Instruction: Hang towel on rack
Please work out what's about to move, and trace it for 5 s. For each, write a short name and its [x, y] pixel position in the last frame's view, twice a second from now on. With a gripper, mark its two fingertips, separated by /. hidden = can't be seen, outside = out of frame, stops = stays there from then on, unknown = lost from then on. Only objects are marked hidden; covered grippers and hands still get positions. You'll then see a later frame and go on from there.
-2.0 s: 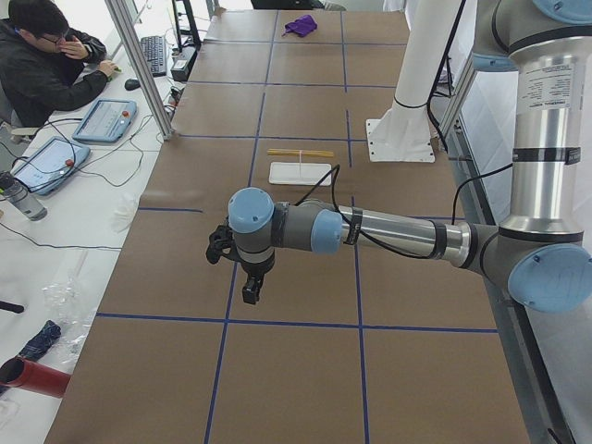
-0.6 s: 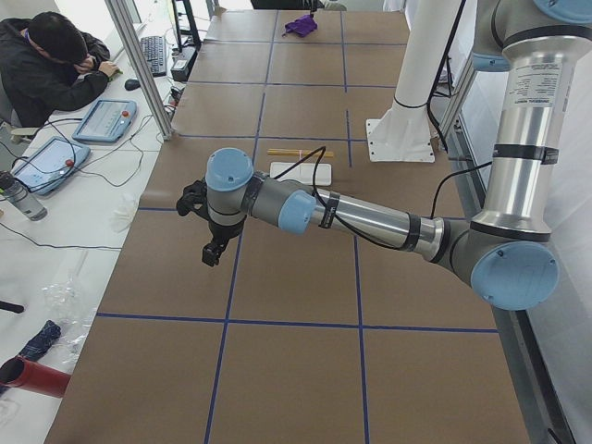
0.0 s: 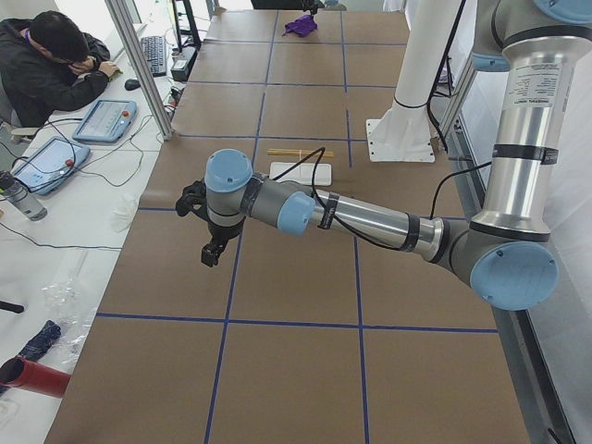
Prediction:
purple towel: [301, 26] [301, 26] [300, 26] [285, 28] [271, 31] [268, 45] [265, 58] [269, 72] [276, 85] [282, 99] [281, 111]
left gripper: [207, 265]/[215, 263] [207, 265]/[215, 263] [207, 265]/[214, 262] [202, 252]/[209, 249] [198, 237]/[205, 235] [221, 192]/[227, 190] [245, 148]/[248, 144] [257, 130]/[260, 126] [267, 120]/[269, 117] [277, 111]/[279, 107] [280, 108]/[282, 105]
right gripper: [312, 19]/[313, 16] [309, 19]/[310, 17] [306, 19]/[308, 18] [290, 15]/[292, 14] [275, 12]/[276, 11] [270, 26]/[272, 25] [265, 40]/[267, 39] [270, 52]/[273, 51] [278, 63]/[281, 62] [286, 74]/[289, 73] [291, 79]/[294, 77]

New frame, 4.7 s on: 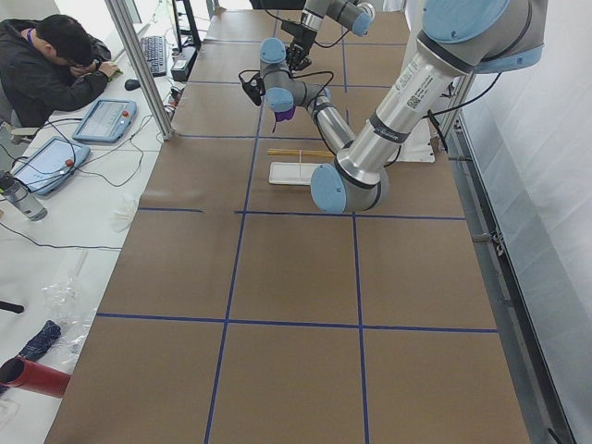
purple towel: [284, 104] [280, 114] [276, 125] [278, 139] [281, 154] [284, 156] [286, 158] [288, 159] stops
left gripper: [280, 107]/[282, 104] [280, 109]/[282, 105] [279, 110]/[281, 107] [285, 123]/[286, 121] [291, 141]/[293, 138] [290, 158]/[293, 155] [289, 175]/[293, 172] [275, 203]/[280, 200] [248, 240]/[254, 239] [229, 273]/[236, 273] [237, 291]/[244, 289]
right gripper: [289, 78]/[291, 77] [291, 79]/[295, 78] [294, 81]/[300, 78] [288, 72]/[297, 74] [279, 60]/[291, 68] [276, 56]/[287, 65] [272, 51]/[283, 61] [270, 49]/[281, 59] outside outside outside

